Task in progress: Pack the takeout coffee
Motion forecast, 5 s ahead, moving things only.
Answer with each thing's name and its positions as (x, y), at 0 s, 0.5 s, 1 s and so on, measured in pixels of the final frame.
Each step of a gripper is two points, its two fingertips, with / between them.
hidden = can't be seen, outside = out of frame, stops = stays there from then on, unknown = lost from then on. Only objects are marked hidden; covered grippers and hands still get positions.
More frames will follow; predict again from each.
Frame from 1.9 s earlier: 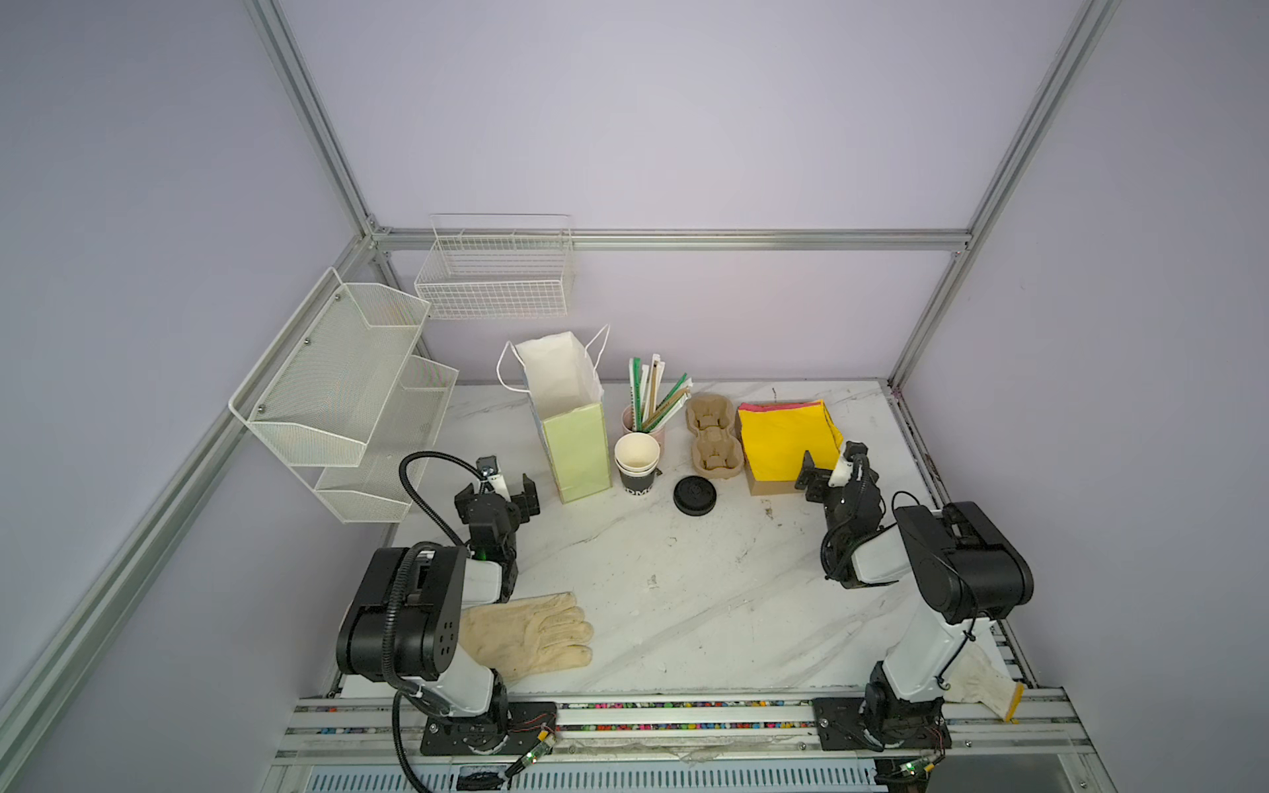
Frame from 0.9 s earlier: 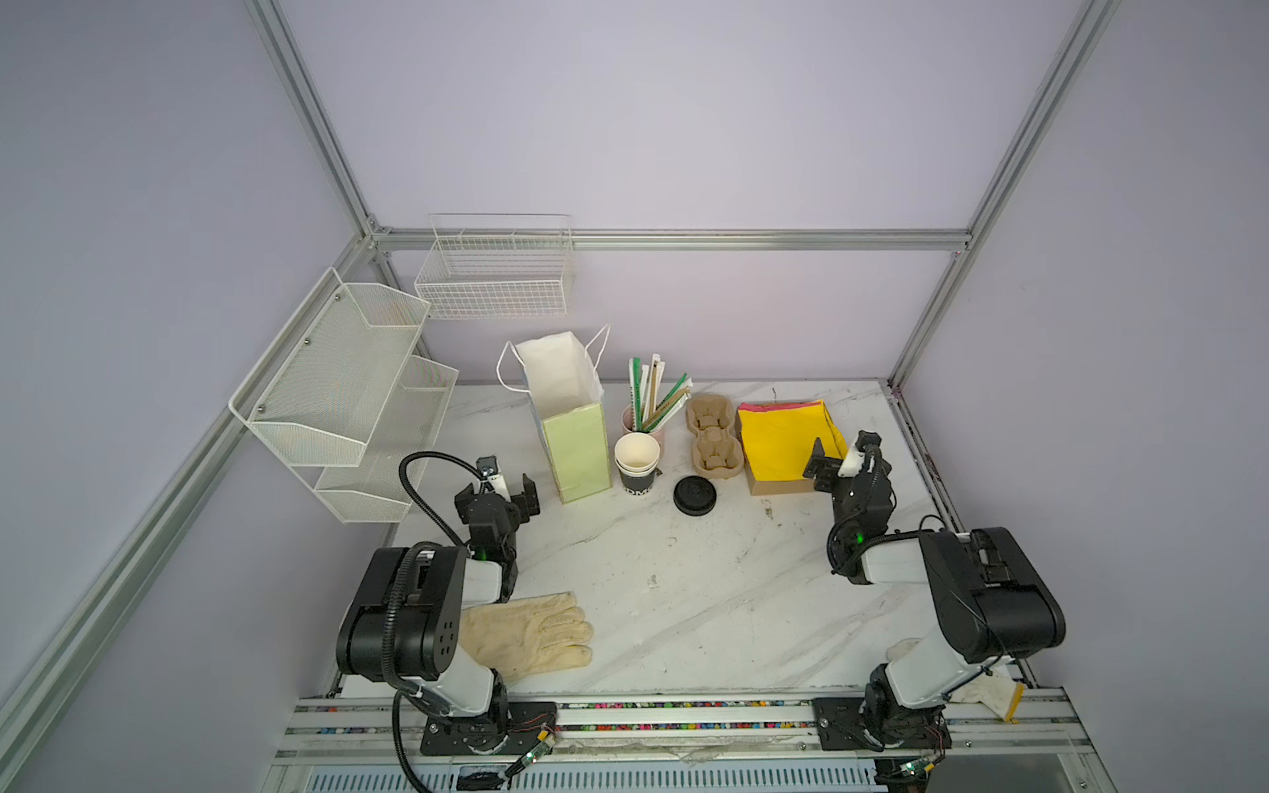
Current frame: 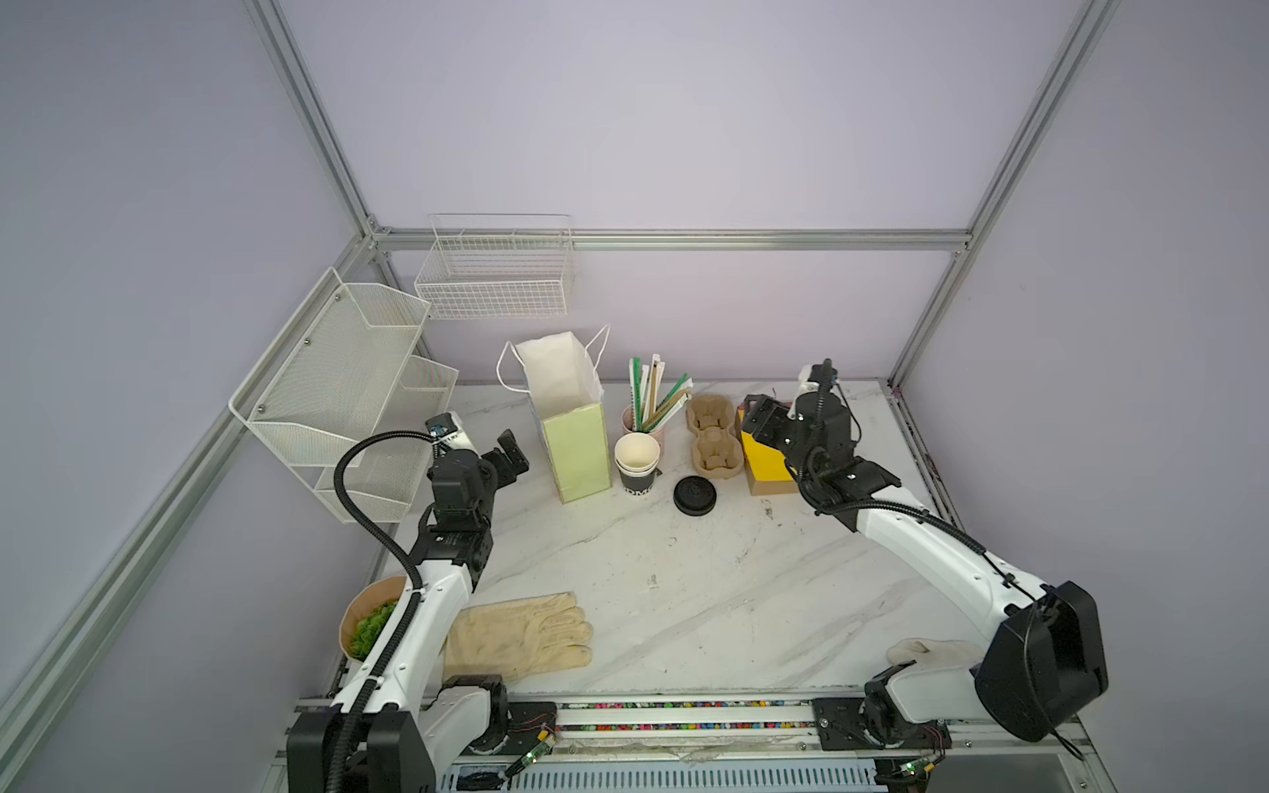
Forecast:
robot's left gripper: (460, 454)/(510, 433) (483, 496)/(528, 472) (490, 501)/(535, 478) (493, 502)/(538, 479) (498, 504)/(543, 481) (508, 503)/(552, 482) (552, 512)/(594, 492) (579, 520)/(619, 498) (593, 504)/(627, 479) stops
robot's right gripper: (748, 398)/(781, 413) (672, 444)/(693, 445) (653, 444)/(669, 444) (652, 444)/(657, 443) (654, 443)/(661, 442) (657, 443)/(659, 442) (657, 453)/(659, 453) stops

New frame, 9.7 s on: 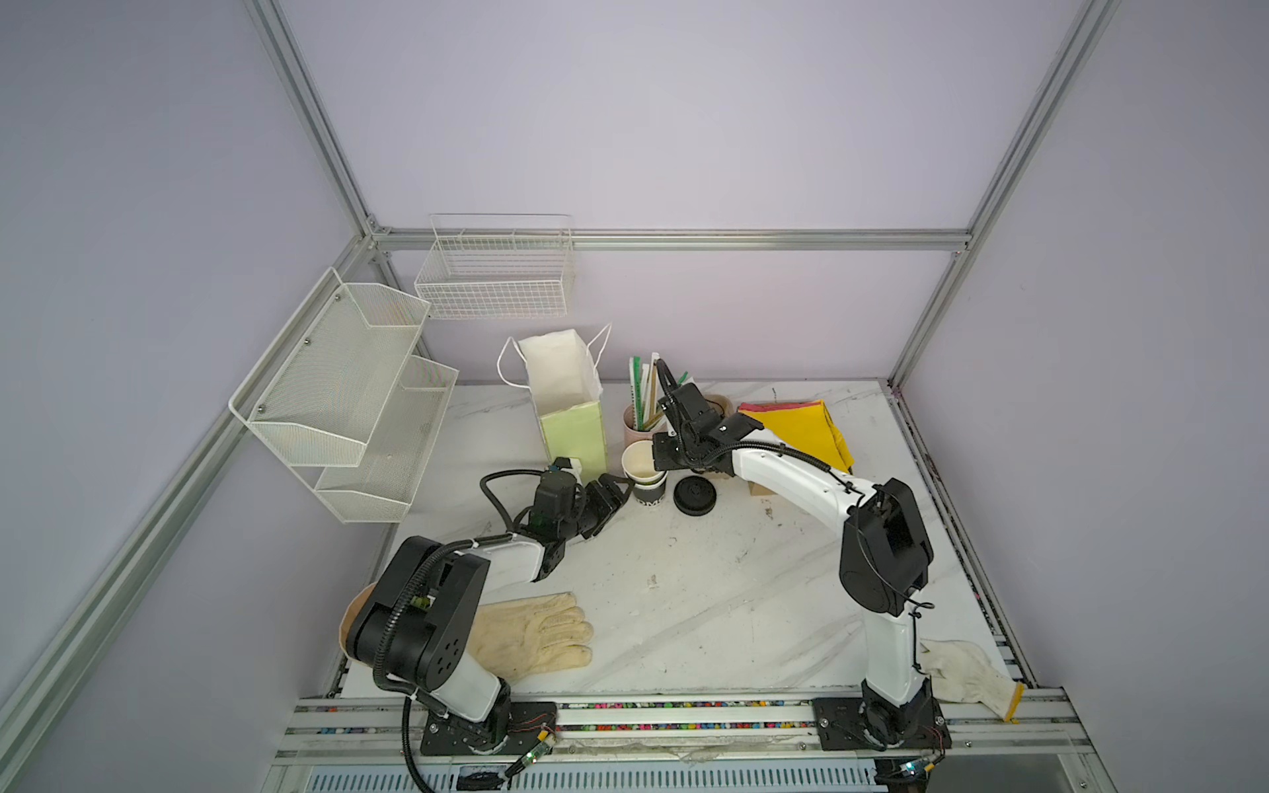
green paper cup: (644, 468) (634, 458) (655, 457) (675, 455) (696, 454) (713, 492) (730, 529) stops
robot's left gripper: (615, 505)/(632, 484) (610, 510)/(634, 485) (603, 479)/(629, 456) (578, 491)/(613, 470) (540, 465)/(588, 448) (507, 463)/(562, 451) (505, 473)/(560, 464) (500, 471)/(556, 462) (496, 481)/(553, 473) stops
robot's right gripper: (659, 454)/(661, 454) (653, 445)/(654, 445) (655, 431)/(657, 431) (661, 419)/(663, 419) (721, 440)/(723, 440) (769, 497)/(771, 497) (754, 516)/(755, 516) (749, 514)/(761, 516) (712, 455)/(750, 455) (673, 483)/(716, 476) (674, 492)/(715, 486)

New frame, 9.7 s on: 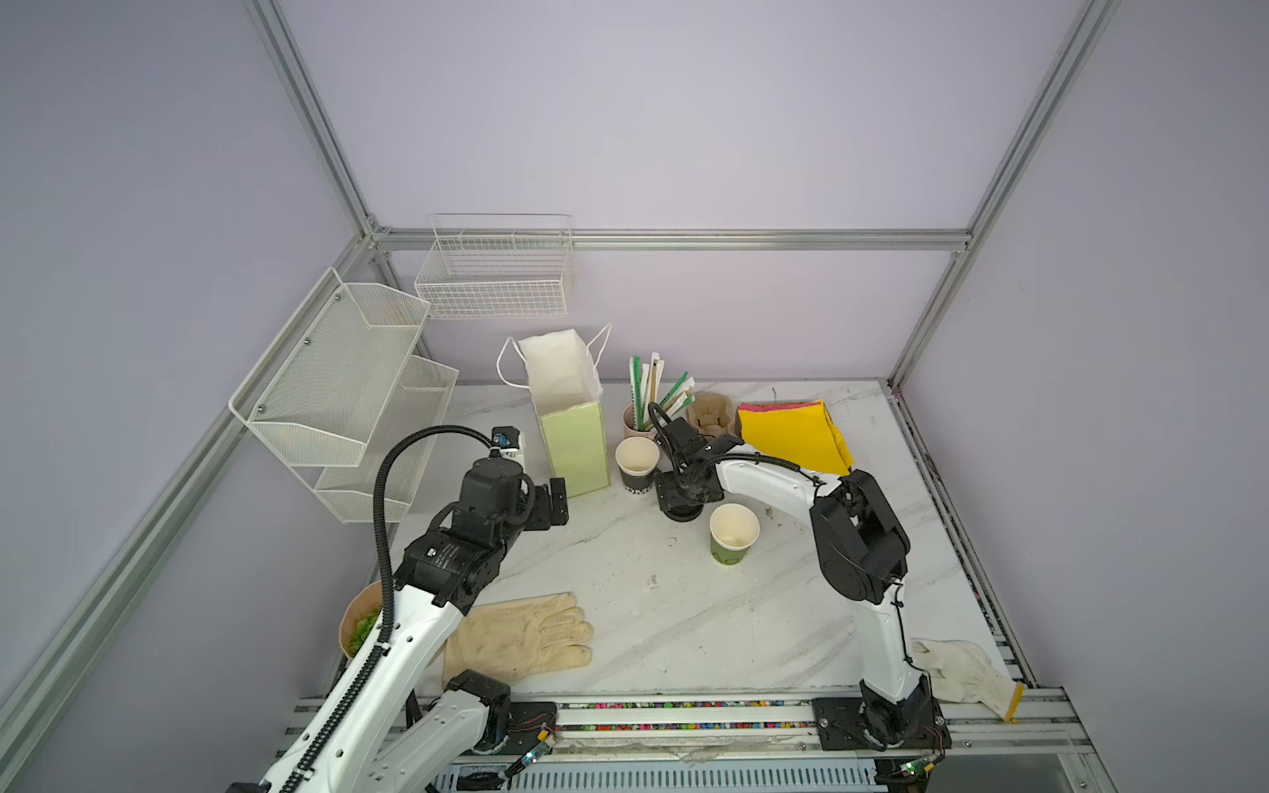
black plastic lid: (682, 496) (682, 496) (683, 494) (684, 488) (704, 481) (730, 512) (733, 524) stops
robot's left gripper: (504, 485)/(562, 484) (505, 485)/(562, 484) (536, 499)/(589, 495) (554, 512)/(603, 504) (525, 511)/(579, 508) stops
robot's right gripper: (663, 500)/(698, 493) (664, 503)/(697, 497) (664, 494)/(696, 488) (669, 487)/(701, 481) (690, 475)/(726, 469) (717, 515)/(752, 507) (719, 526)/(754, 519) stops

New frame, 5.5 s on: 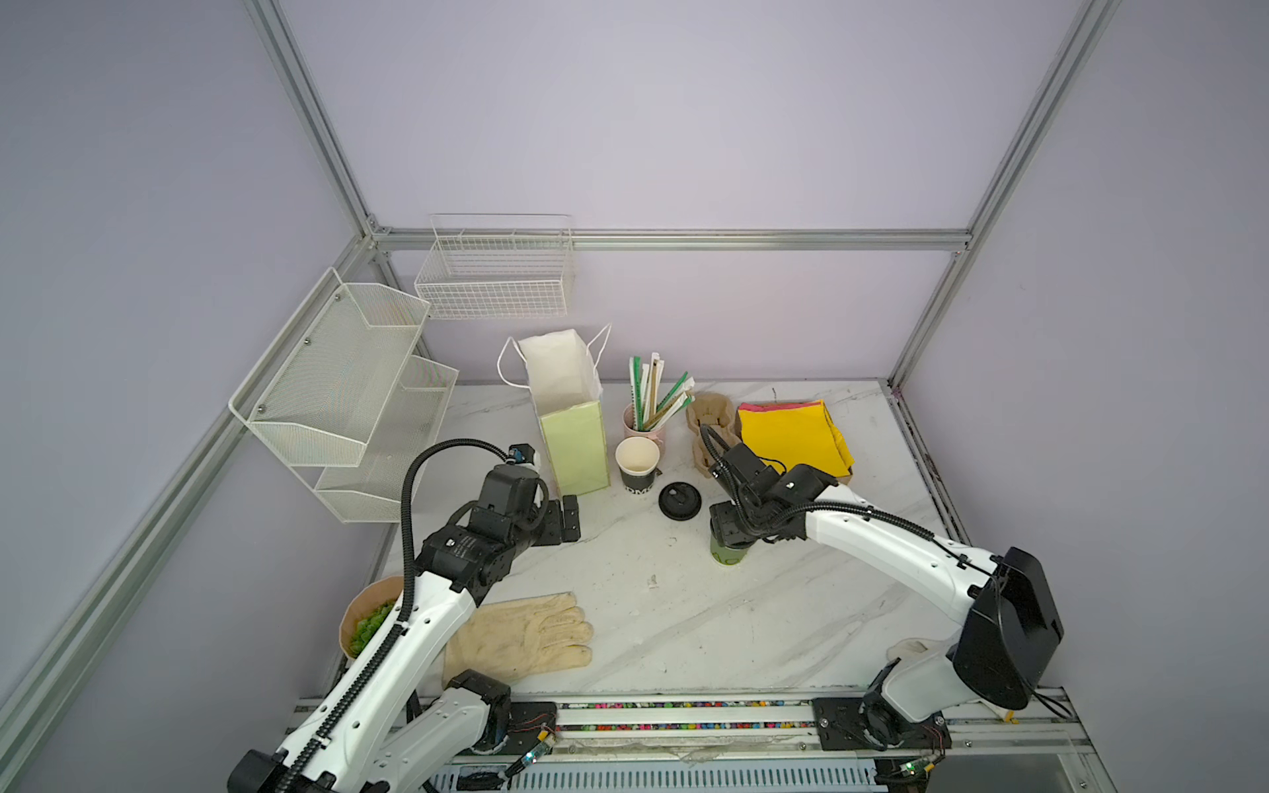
green paper cup: (734, 533) (734, 533) (730, 533) (730, 532) (730, 531) (730, 531) (738, 527) (779, 512) (822, 496) stops
black plastic lid: (732, 525) (732, 525) (730, 525) (730, 525) (730, 523) (730, 523) (740, 518) (781, 502) (824, 486) (838, 482) (835, 486)
robot's left gripper: (522, 511)/(576, 508) (522, 512)/(576, 508) (522, 512)/(576, 509) (536, 519)/(588, 517) (578, 540)/(627, 539) (617, 520)/(665, 518) (609, 491)/(659, 491) (570, 473)/(624, 478) (545, 474)/(601, 481) stops
robot's right gripper: (718, 528)/(753, 521) (716, 529)/(751, 522) (713, 531)/(748, 525) (712, 530)/(747, 523) (715, 533)/(749, 525) (715, 534)/(749, 527) (724, 519)/(759, 515) (775, 492)/(811, 495) (823, 473)/(859, 484) stops

